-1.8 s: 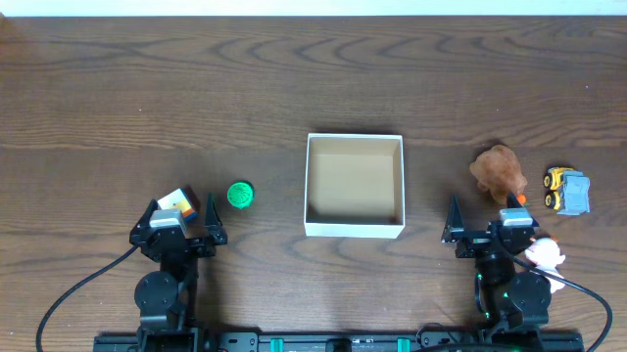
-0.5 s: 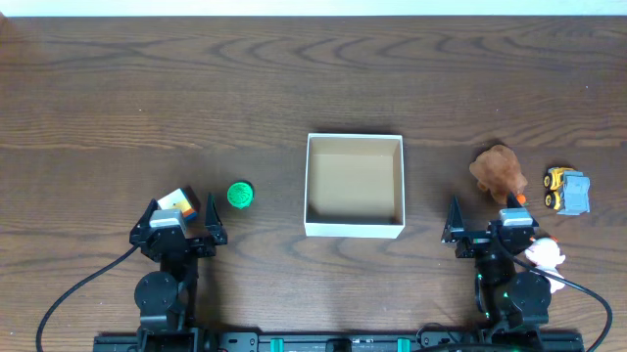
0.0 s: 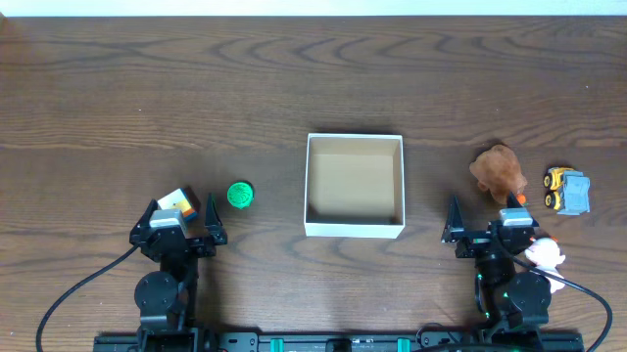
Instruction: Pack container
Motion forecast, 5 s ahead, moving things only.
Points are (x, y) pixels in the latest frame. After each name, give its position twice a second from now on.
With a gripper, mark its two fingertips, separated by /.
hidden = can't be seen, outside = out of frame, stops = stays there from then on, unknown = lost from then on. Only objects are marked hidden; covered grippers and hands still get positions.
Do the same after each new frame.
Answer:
robot's left gripper: (156, 201)/(208, 196) (156, 201)/(208, 196) (156, 201)/(208, 196) (156, 201)/(208, 196) (153, 200)/(204, 191) (152, 176)/(204, 165) (164, 166)/(214, 156) stops
robot's right gripper: (452, 197)/(506, 195) (452, 197)/(506, 195) (452, 197)/(506, 195) (450, 197)/(504, 194) (453, 201)/(506, 201) (486, 176)/(547, 184) (558, 150)/(612, 174) (571, 165)/(622, 190) (560, 170)/(611, 188) (552, 175)/(600, 191) (548, 181)/(595, 197)

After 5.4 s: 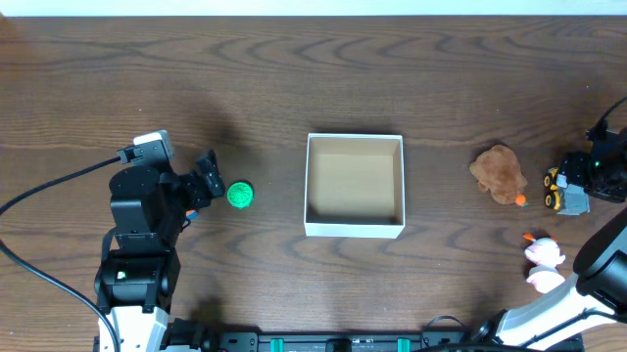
yellow and blue toy truck: (567, 191) (565, 191) (564, 188) (550, 165) (478, 136) (392, 161) (380, 180) (385, 183) stops
robot's right gripper: (555, 181)/(591, 193) (559, 182)/(584, 189) (561, 179)/(583, 187) (563, 157)/(585, 167) (450, 127)/(475, 127) (373, 155)/(396, 158) (368, 173)/(390, 177) (375, 173)/(397, 176) (366, 158)/(406, 161) (471, 93)/(528, 110) (494, 159)/(545, 165)

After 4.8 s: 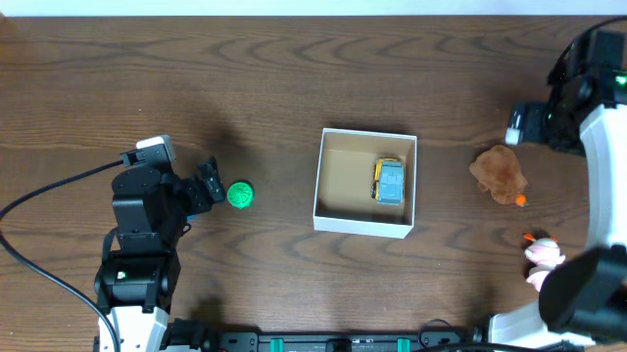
brown plush animal: (499, 175) (498, 177) (495, 173) (491, 158) (405, 121) (355, 170) (362, 178) (355, 183) stops
robot's right gripper: (511, 135)/(567, 145) (477, 171)/(524, 174) (492, 178)/(503, 178) (491, 154)/(498, 155) (401, 126)/(409, 127) (352, 168)/(358, 170) (352, 174)/(369, 178) (338, 153)/(375, 157) (495, 117)/(547, 150) (509, 195)/(554, 229) (511, 221)/(552, 257)

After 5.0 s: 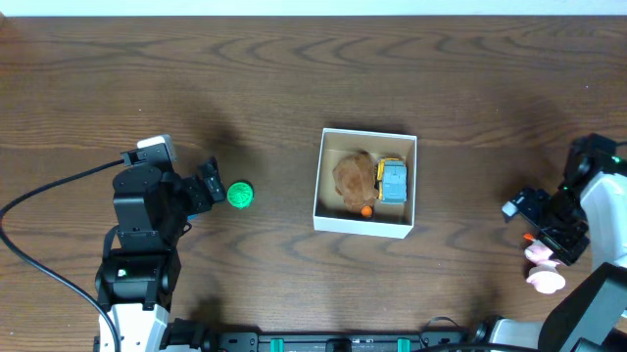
white and pink toy duck: (545, 264) (543, 267) (538, 264) (528, 235) (517, 207) (463, 173) (377, 142) (335, 149) (332, 164) hidden hidden
robot's right gripper: (511, 221)/(552, 257) (522, 240)/(560, 278) (535, 263)/(538, 266) (530, 260)/(530, 260) (521, 202)/(521, 202) (484, 160)/(484, 160) (374, 134)/(374, 134) (331, 161)/(331, 161) (339, 168)/(339, 168) (335, 179)/(335, 179) (330, 184)/(333, 184)

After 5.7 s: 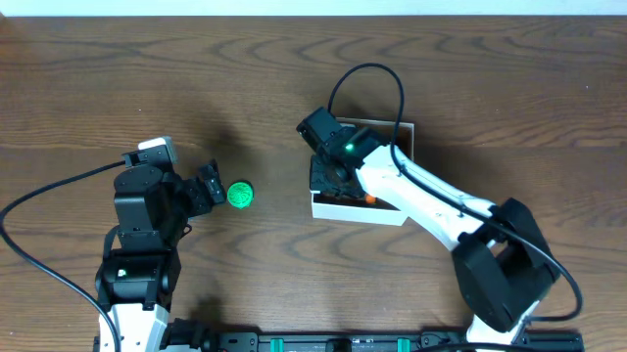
robot's left gripper: (163, 174)/(212, 163) (163, 174)/(212, 163) (163, 174)/(212, 163) (163, 174)/(212, 163) (163, 174)/(212, 163) (163, 174)/(212, 163) (163, 174)/(212, 163) (163, 174)/(212, 163) (163, 176)/(213, 164) (167, 179)/(217, 168) (126, 190)/(176, 167)
robot's right gripper: (318, 179)/(342, 181) (320, 176)/(345, 177) (327, 162)/(352, 163) (336, 150)/(346, 150) (335, 159)/(335, 159) (328, 173)/(328, 173) (325, 174)/(334, 173) (322, 165)/(343, 164) (333, 150)/(356, 149) (380, 152)/(430, 156) (460, 148)/(512, 164)

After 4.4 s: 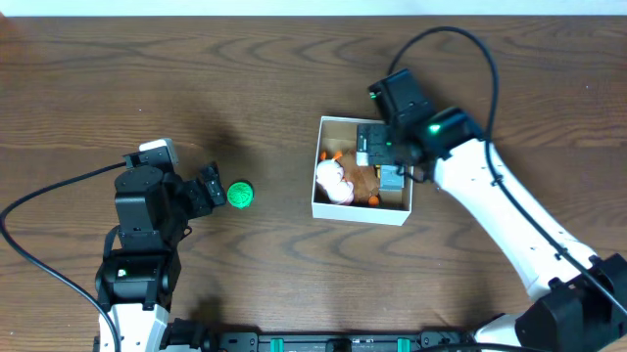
multicolored puzzle cube: hidden hidden (179, 206) (179, 206) (180, 206) (182, 206) (185, 199) (219, 164) (329, 147) hidden hidden
robot's left gripper: (164, 177)/(213, 165) (125, 179)/(178, 158) (144, 211)/(186, 184) (162, 221)/(202, 198) (167, 218)/(198, 200) (174, 216)/(194, 204) (174, 217)/(194, 205) (195, 159)/(219, 153) (336, 152)/(358, 168) (357, 184)/(374, 201) (355, 180)/(382, 208)
robot's right gripper: (366, 148)/(414, 150) (444, 146)/(495, 161) (471, 153)/(524, 168) stops

